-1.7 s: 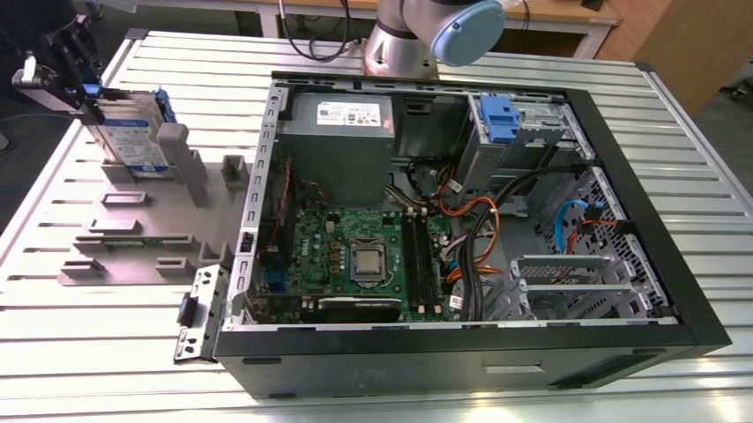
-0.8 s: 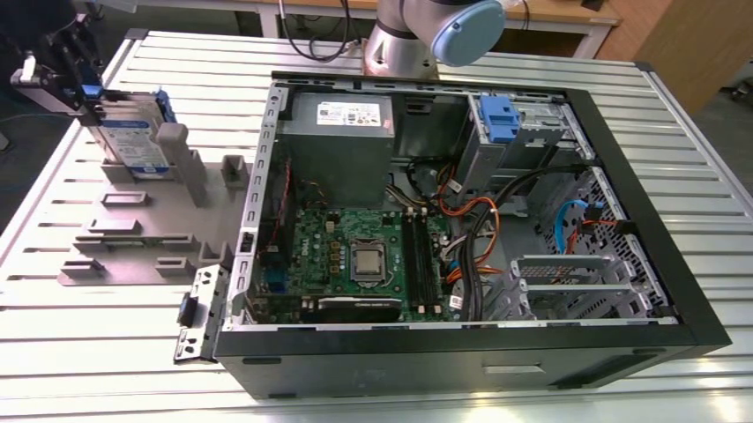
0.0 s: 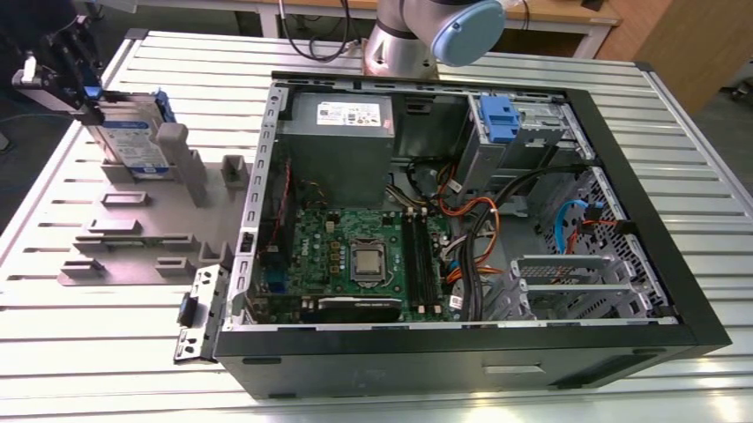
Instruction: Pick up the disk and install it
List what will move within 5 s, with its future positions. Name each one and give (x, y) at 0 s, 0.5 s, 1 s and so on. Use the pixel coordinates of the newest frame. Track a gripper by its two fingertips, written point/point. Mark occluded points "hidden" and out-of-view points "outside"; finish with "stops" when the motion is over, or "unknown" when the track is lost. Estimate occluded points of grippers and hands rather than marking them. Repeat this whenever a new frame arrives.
gripper: (105, 110)/(98, 124) (105, 110)/(98, 124) (105, 109)/(98, 124) (105, 109)/(98, 123) (105, 108)/(97, 122) (104, 107)/(96, 121) (102, 105)/(95, 119) (101, 102)/(93, 117) (100, 100)/(92, 114) stops

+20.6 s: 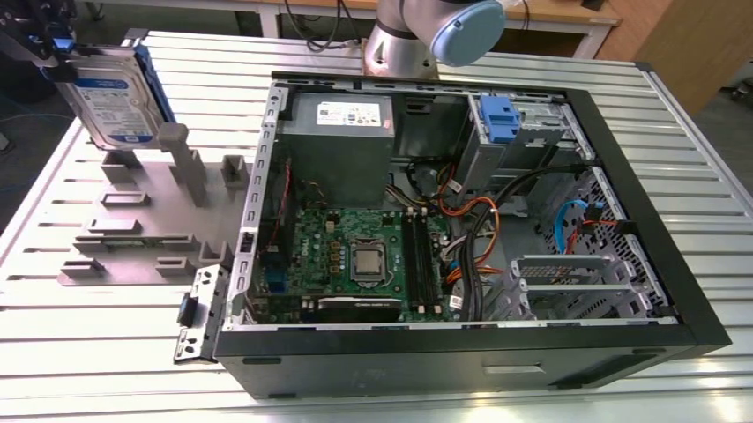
hard disk in blue caddy: (119, 98) (119, 97) (118, 96) (118, 96) (118, 95) (117, 94) (116, 93) (115, 91) (114, 90) (113, 88) (112, 84)
gripper: (80, 67)/(71, 81) (80, 67)/(70, 81) (79, 66)/(70, 80) (79, 66)/(70, 80) (79, 65)/(69, 79) (78, 64)/(69, 78) (77, 63)/(68, 77) (76, 61)/(66, 75) (75, 58)/(65, 73) (73, 56)/(63, 70) (71, 53)/(61, 67)

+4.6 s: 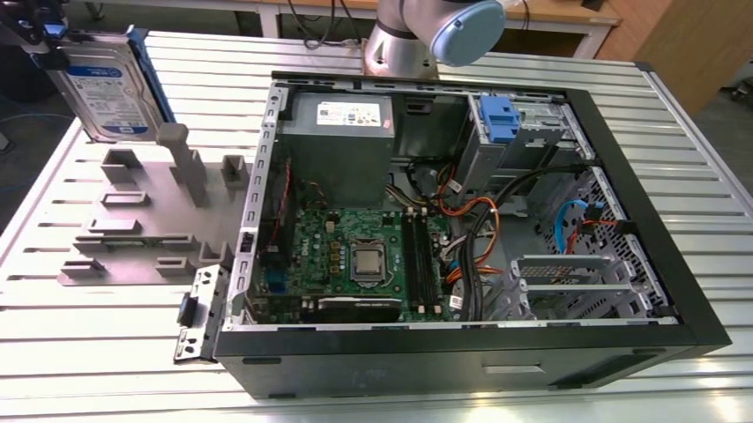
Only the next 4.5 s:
hard disk in blue caddy: (113, 87) (111, 84) (109, 80) (107, 78) (106, 76) stops
gripper: (73, 55)/(63, 69) (71, 52)/(61, 66) (69, 49)/(59, 63) (67, 45)/(57, 59) (66, 43)/(55, 57) (65, 43)/(55, 57) (65, 42)/(54, 56) stops

